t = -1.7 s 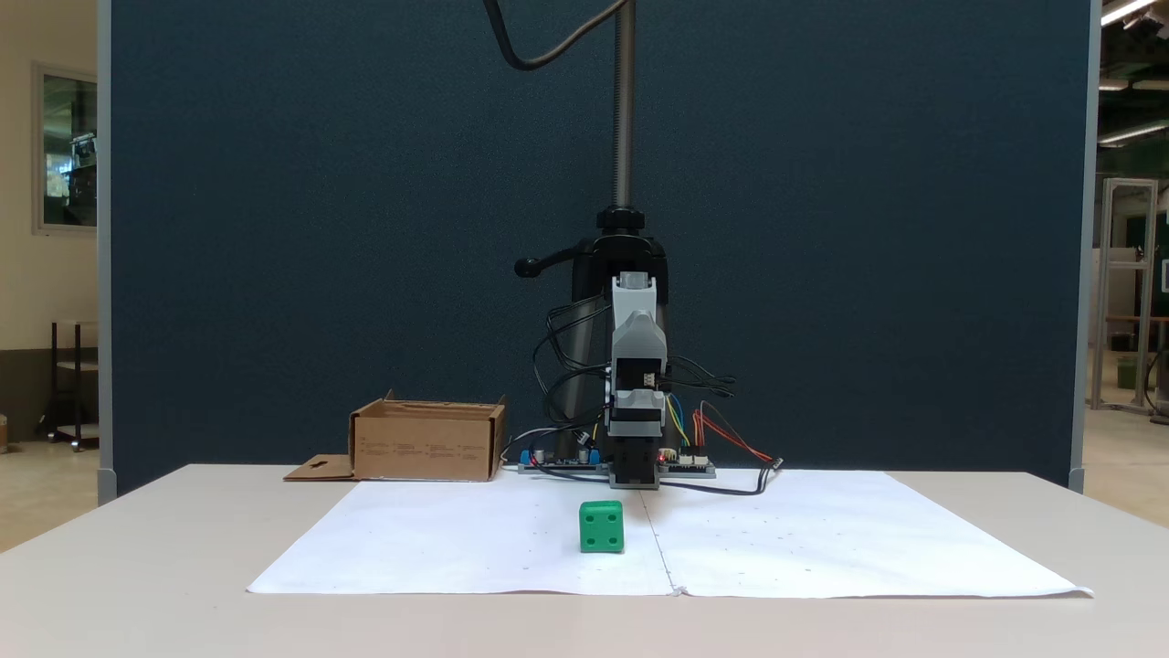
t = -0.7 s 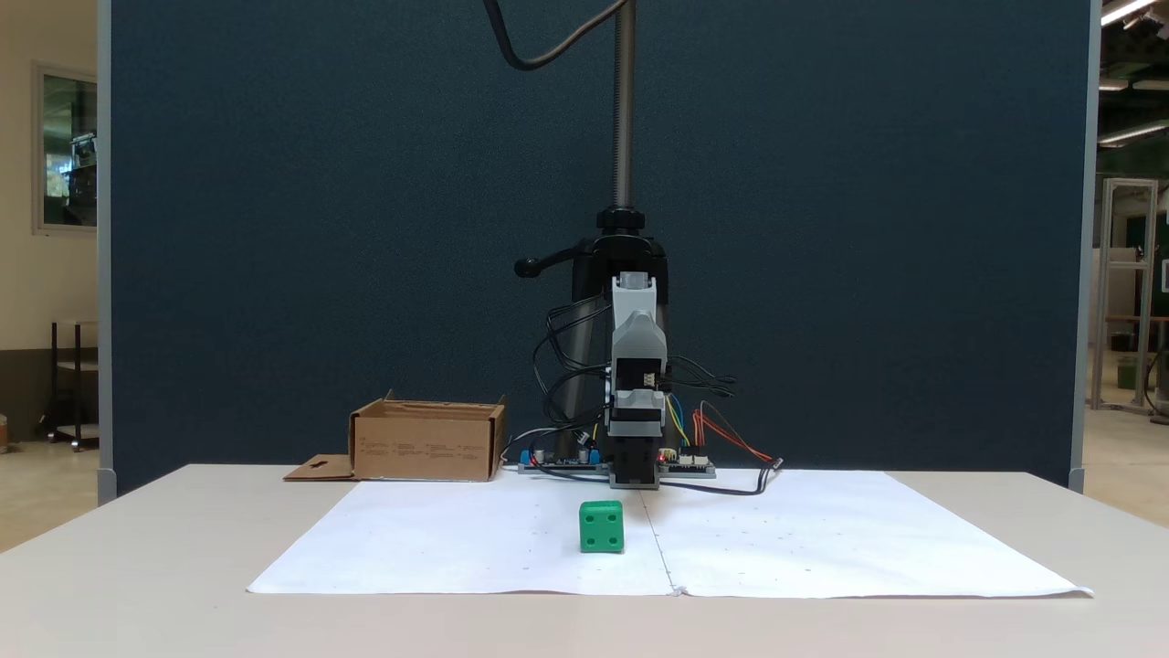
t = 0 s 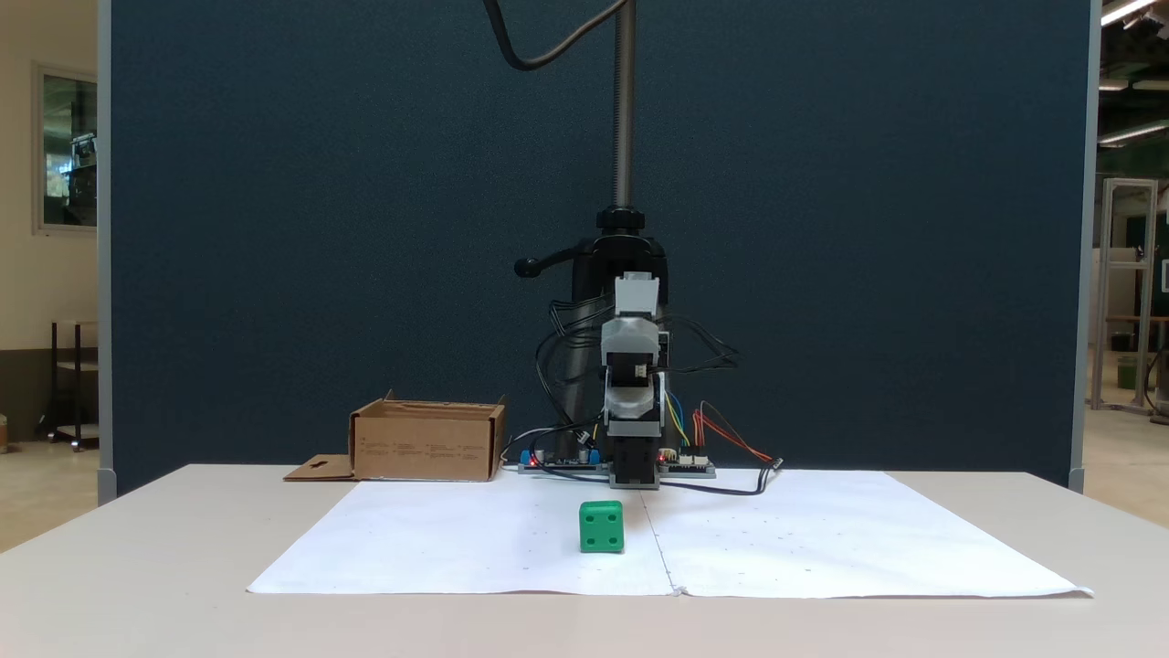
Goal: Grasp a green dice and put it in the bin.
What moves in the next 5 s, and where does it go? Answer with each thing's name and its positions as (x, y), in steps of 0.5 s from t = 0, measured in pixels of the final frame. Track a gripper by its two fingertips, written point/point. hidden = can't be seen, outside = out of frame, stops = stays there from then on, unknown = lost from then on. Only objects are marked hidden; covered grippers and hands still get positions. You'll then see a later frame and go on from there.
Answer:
gripper: (634, 285)/(634, 348) (628, 328)/(630, 379) (633, 304)/(635, 353) (615, 336)/(619, 376) (621, 351)/(618, 389) (610, 385)/(610, 415) (601, 408)/(603, 433) (599, 412)/(603, 427) (597, 450)/(601, 456) (598, 466)/(601, 464) (588, 466)/(594, 464)

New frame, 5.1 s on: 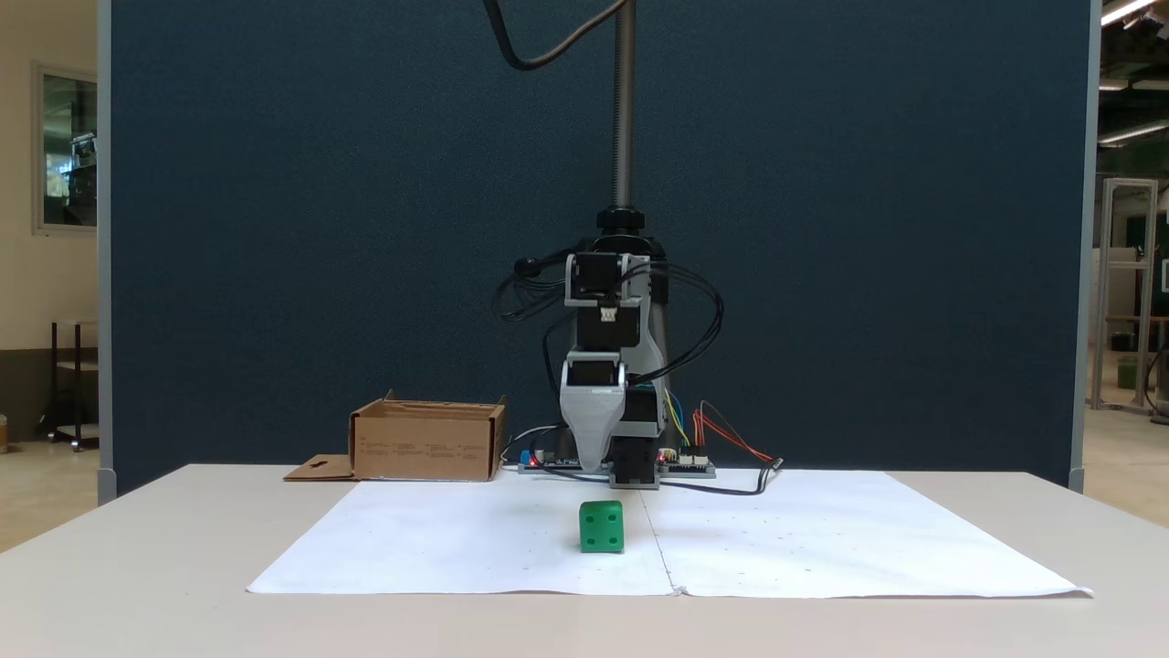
gripper: (589, 474)/(595, 469) (604, 492)/(606, 486) (608, 506)/(608, 503) (596, 519)/(599, 517) (596, 545)/(600, 537) (595, 562)/(599, 552) (577, 559)/(584, 554) (583, 563)/(589, 556) (596, 566)/(599, 559) stops

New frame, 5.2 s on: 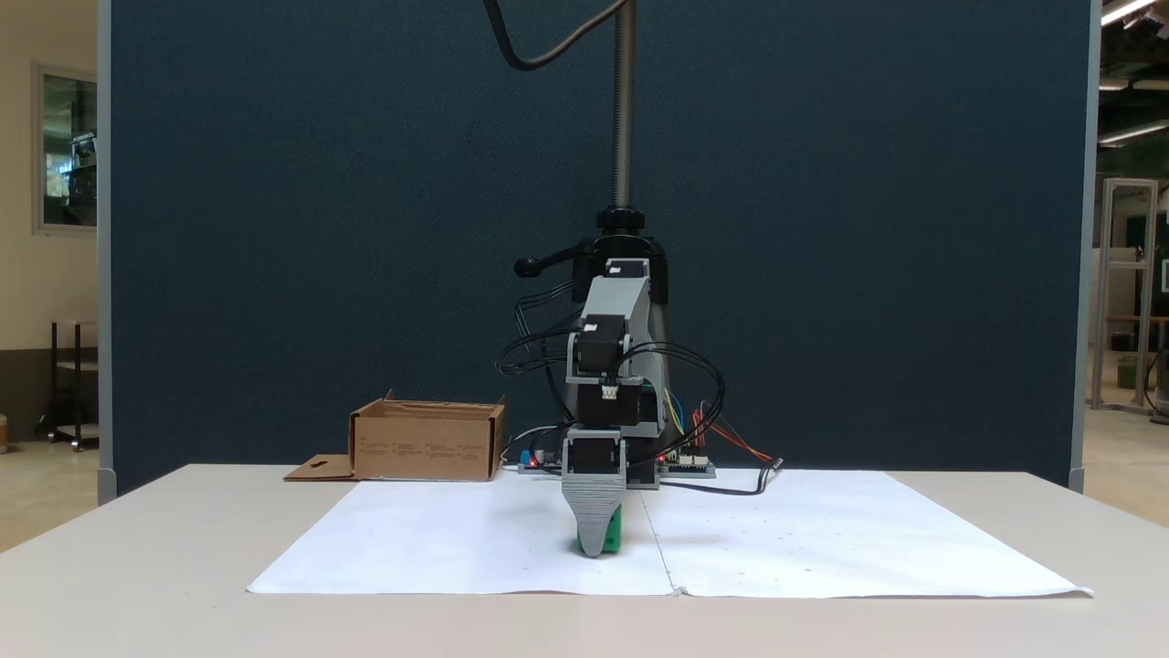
green dice: (599, 526) (579, 408) (501, 351) (434, 350) (428, 365) (424, 375) hidden hidden hidden hidden hidden
gripper: (590, 559)/(592, 557) (570, 411)/(574, 424) (437, 319)/(453, 341) (362, 329)/(385, 345) (373, 339)/(394, 353) (376, 374)/(399, 384) (364, 373)/(406, 390) (344, 283)/(384, 318) (452, 212)/(477, 267) (610, 268)/(613, 321) (644, 240)/(642, 306)

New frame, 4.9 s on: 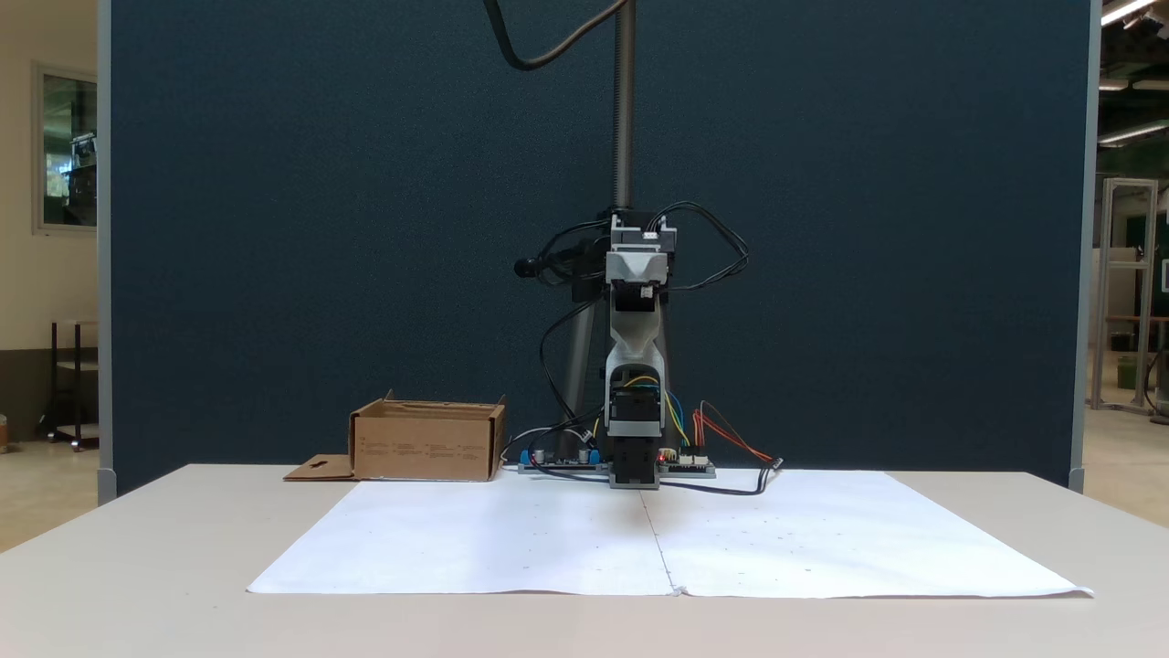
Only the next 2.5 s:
gripper: (645, 233)/(642, 298) (644, 293)/(641, 356) (643, 301)/(641, 362) (643, 328)/(641, 386) (644, 273)/(643, 322) (642, 254)/(640, 297)

